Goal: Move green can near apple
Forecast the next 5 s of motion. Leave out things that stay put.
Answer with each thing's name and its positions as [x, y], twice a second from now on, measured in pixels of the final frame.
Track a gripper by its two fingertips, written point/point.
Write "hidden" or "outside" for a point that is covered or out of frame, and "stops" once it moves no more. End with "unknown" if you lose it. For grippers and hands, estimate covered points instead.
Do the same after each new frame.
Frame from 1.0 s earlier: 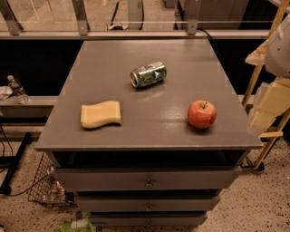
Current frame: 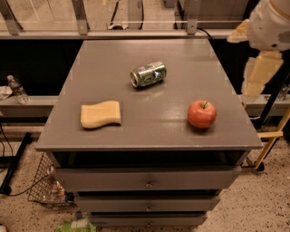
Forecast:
green can: [148, 75] [148, 75] [148, 75] [148, 75] [148, 75] [148, 75] [148, 75] [148, 75] [148, 75] [150, 75] [161, 74]
robot gripper: [246, 101]/[227, 39] [228, 90]/[206, 34] [221, 87]/[200, 32] [200, 81]/[182, 27] [185, 81]/[166, 30] [171, 85]/[151, 36] [158, 89]/[136, 42] [159, 94]/[139, 50] [160, 93]/[145, 60] [159, 85]/[151, 65] [169, 83]/[161, 64]

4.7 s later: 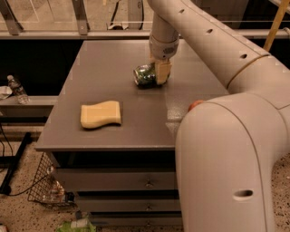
green can: [152, 74] [165, 74] [181, 75] [195, 77] [203, 78] [206, 82] [201, 90] [196, 96] stops
robot gripper: [160, 84]/[153, 64] [174, 83]/[166, 63] [190, 85]/[181, 65] [204, 87]/[195, 67] [213, 89]/[203, 68] [218, 93]/[206, 71] [213, 101]/[200, 79] [209, 106]/[194, 84] [208, 105]/[193, 84] [208, 106]/[191, 82] [213, 109]/[189, 77]

